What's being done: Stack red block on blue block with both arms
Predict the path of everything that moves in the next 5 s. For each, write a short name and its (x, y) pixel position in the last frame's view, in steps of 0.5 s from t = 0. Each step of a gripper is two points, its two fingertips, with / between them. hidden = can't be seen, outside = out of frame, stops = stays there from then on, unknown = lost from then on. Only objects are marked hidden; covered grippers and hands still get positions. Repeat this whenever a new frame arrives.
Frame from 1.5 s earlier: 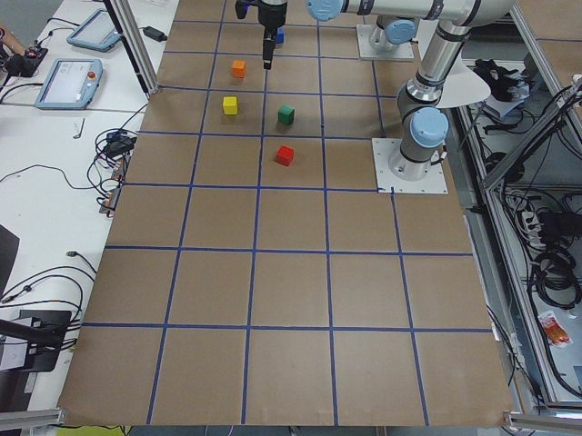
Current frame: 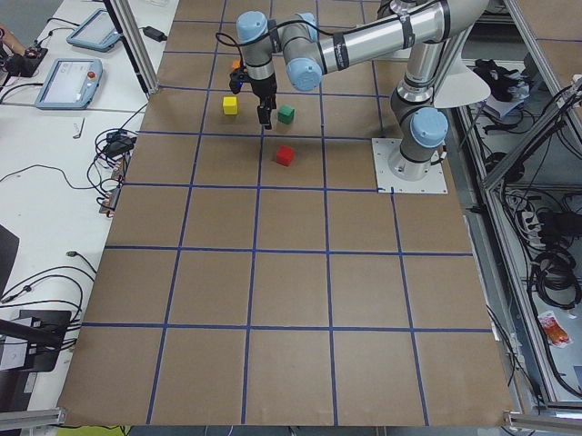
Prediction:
red block: (285, 155) (285, 155) (285, 155) (285, 155) (279, 135) (273, 112) (268, 89) stops
left gripper: (268, 129)/(264, 123) (271, 139)/(269, 132) (275, 148)/(275, 141) (278, 158)/(280, 151) (274, 138)/(276, 131) (269, 115)/(270, 109) (264, 92)/(265, 87) (258, 88)/(259, 83) (253, 89)/(254, 83) (257, 82)/(258, 76) (262, 74)/(263, 68)

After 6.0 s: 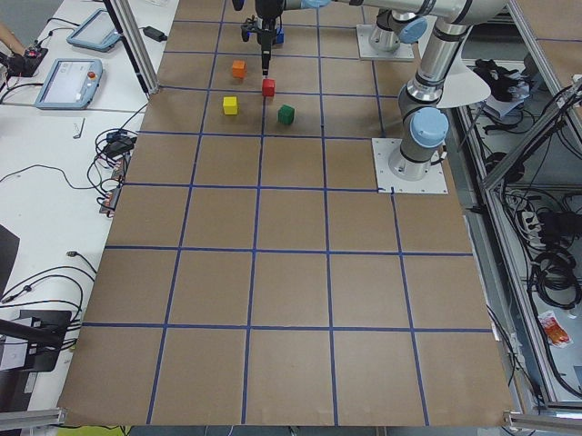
red block: (268, 87) (268, 87) (268, 87) (266, 79) (263, 68) hidden hidden hidden hidden hidden hidden
right gripper: (265, 75)/(266, 69) (265, 83)/(266, 76) (265, 90)/(266, 84) (263, 83)/(263, 77) (259, 70)/(260, 65) (263, 50)/(264, 44) (266, 29)/(267, 24) (269, 18)/(269, 14) (271, 17)/(272, 13) stops

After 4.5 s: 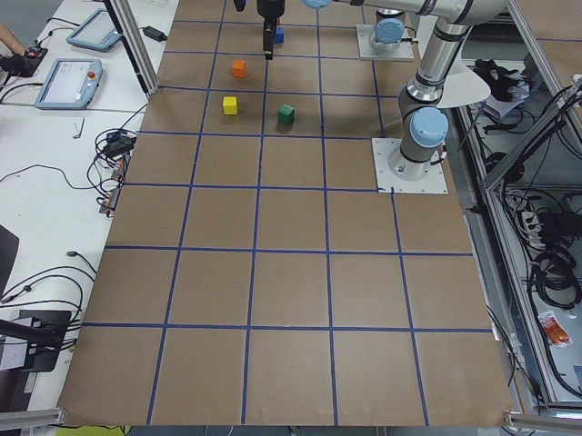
right gripper: (274, 16)/(274, 12) (274, 21)/(274, 16) (274, 25)/(274, 20) (274, 28)/(274, 24) (274, 29)/(274, 23) (273, 24)/(273, 18) (273, 14)/(273, 9) outside outside outside outside

